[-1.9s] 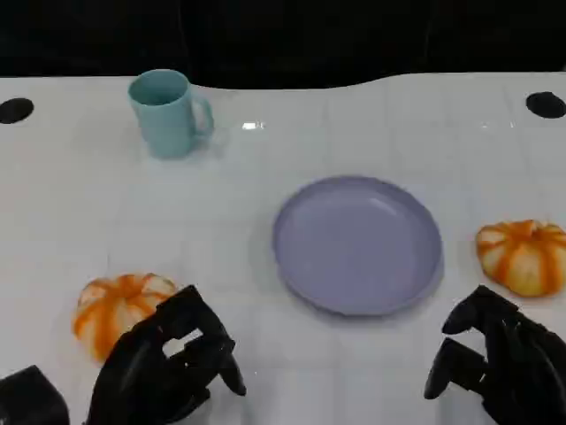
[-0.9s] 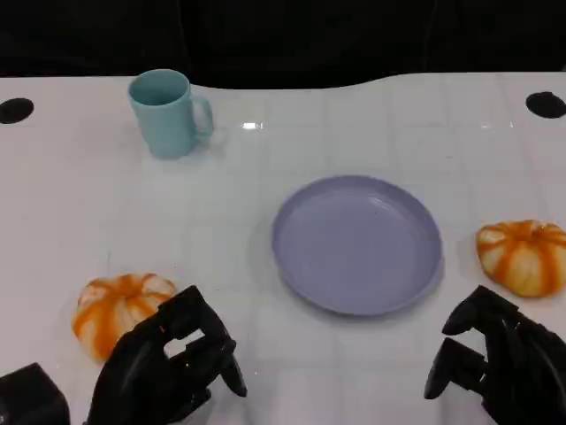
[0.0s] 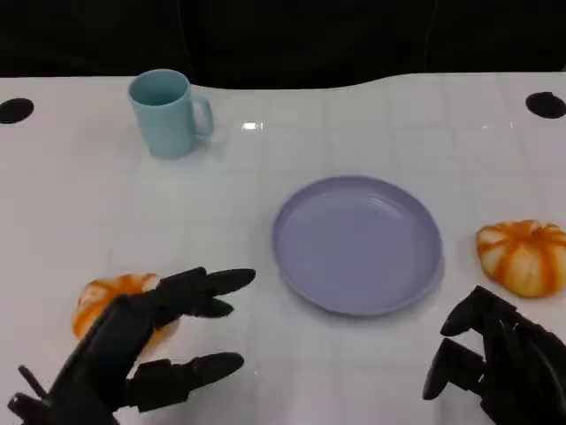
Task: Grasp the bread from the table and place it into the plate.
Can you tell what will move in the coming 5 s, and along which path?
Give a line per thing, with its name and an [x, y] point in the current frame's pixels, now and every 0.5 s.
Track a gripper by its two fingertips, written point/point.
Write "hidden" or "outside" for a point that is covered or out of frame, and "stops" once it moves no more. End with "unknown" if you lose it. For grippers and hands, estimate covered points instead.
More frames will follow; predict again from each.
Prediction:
orange striped bread: [126, 318] [126, 318] [126, 318] [126, 318] [126, 318] [126, 318] [126, 317] [128, 316] [136, 301] [143, 286] [169, 266]
left gripper: [242, 359]/[255, 274] [216, 365]/[231, 247] [167, 365]/[181, 243] [146, 361]/[165, 250] [139, 357]/[165, 257] [133, 353]/[165, 264] [128, 349]/[166, 270] [124, 345]/[168, 273] [147, 327]/[171, 272] [170, 308]/[174, 271] [199, 285]/[198, 255]

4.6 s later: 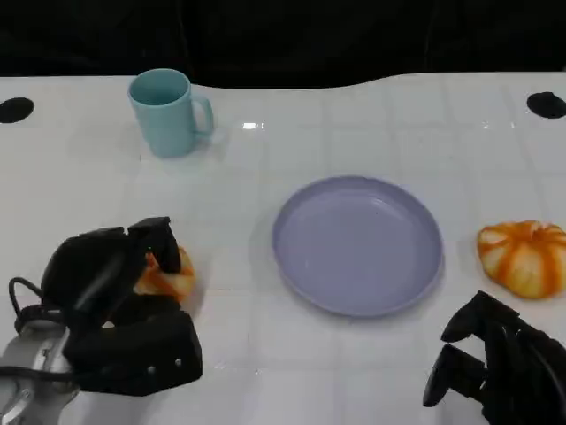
orange striped bread: [145, 282] [175, 262] [206, 241] [236, 220] [278, 222] [311, 222] [338, 221] [341, 236] [344, 250] [347, 265] [347, 265]
left gripper: [175, 305]/[174, 271] [205, 280]/[204, 251] [234, 256]/[234, 231] [264, 232]/[264, 212] [303, 225]/[305, 214] [335, 223]/[337, 215] [362, 224]/[363, 215] [360, 233]/[367, 191] [358, 242]/[371, 166] [356, 251]/[375, 142] [327, 264]/[347, 179]

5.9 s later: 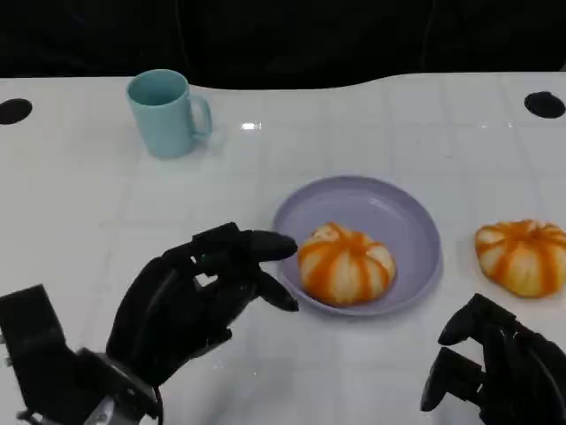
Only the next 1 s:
left gripper: [275, 289]/[296, 247] [237, 316]/[256, 347] [218, 331]/[243, 378]

